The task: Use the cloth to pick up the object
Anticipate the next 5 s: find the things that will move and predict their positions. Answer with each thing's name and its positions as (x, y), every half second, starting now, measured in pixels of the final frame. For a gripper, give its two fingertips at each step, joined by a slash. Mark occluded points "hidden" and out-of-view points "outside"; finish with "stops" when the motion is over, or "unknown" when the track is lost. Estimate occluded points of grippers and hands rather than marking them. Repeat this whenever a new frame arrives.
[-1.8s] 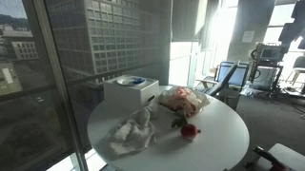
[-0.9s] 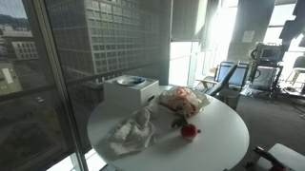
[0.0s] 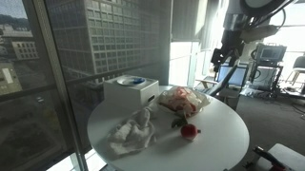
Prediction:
white cloth: (133, 132) (133, 132) (133, 132) (133, 132) (133, 132) (133, 132) (133, 131) (136, 129) (144, 124) (167, 118) (185, 116)
red pomegranate with leaves: (189, 131) (189, 131) (189, 131) (189, 131) (189, 131) (189, 131) (189, 131) (189, 131) (189, 131) (192, 130) (196, 130)
gripper: (231, 66)/(218, 71) (191, 81)/(180, 88) (174, 103)/(165, 111) (165, 121)/(159, 133) (159, 130)/(154, 143) (152, 133)/(148, 145) (149, 136)/(147, 142) (154, 133)/(153, 134) (165, 108)/(165, 109) (190, 88)/(189, 89) (212, 87)/(211, 87)

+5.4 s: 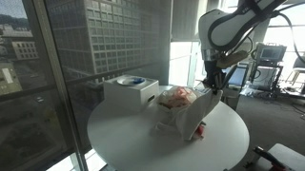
white cloth: (189, 117) (194, 120) (193, 126) (193, 130) (194, 132) (194, 133) (194, 133) (195, 132) (196, 131) (196, 135) (198, 140)
gripper: (217, 93)/(216, 94) (224, 102)/(224, 103) (228, 116)/(228, 118) (221, 108)/(219, 117) (210, 108)/(207, 120) (203, 114)/(199, 126) (194, 115)/(190, 126) (194, 120)/(191, 125) (197, 121)/(197, 122) (199, 125)/(198, 127) (202, 137)/(202, 137)

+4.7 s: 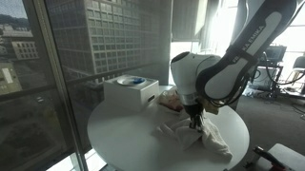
white cloth: (196, 136) (200, 142) (201, 144) (200, 143) (200, 142) (200, 142) (201, 143) (201, 144) (202, 145) (202, 146) (203, 140)
gripper: (200, 130)/(200, 131) (202, 141)/(202, 142) (203, 147)/(202, 150) (200, 127)/(196, 138) (198, 106)/(187, 115) (202, 112)/(190, 120) (204, 124)/(191, 131) (206, 131)/(194, 138) (205, 135)/(200, 138) (198, 141)/(196, 144) (202, 128)/(200, 130)

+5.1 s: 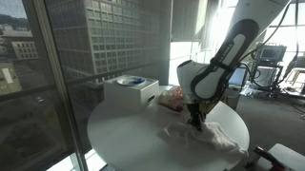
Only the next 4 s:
white cloth: (203, 137) (198, 131) (193, 124) (187, 115) (181, 103) (175, 90) (179, 106) (184, 127) (187, 135)
gripper: (202, 128)/(200, 131) (193, 134)/(192, 137) (193, 127)/(192, 129) (191, 96)/(189, 98) (186, 51)/(183, 53) (181, 59)/(179, 61) (183, 94)/(182, 96) (184, 117)/(183, 119) (186, 121)/(183, 127)

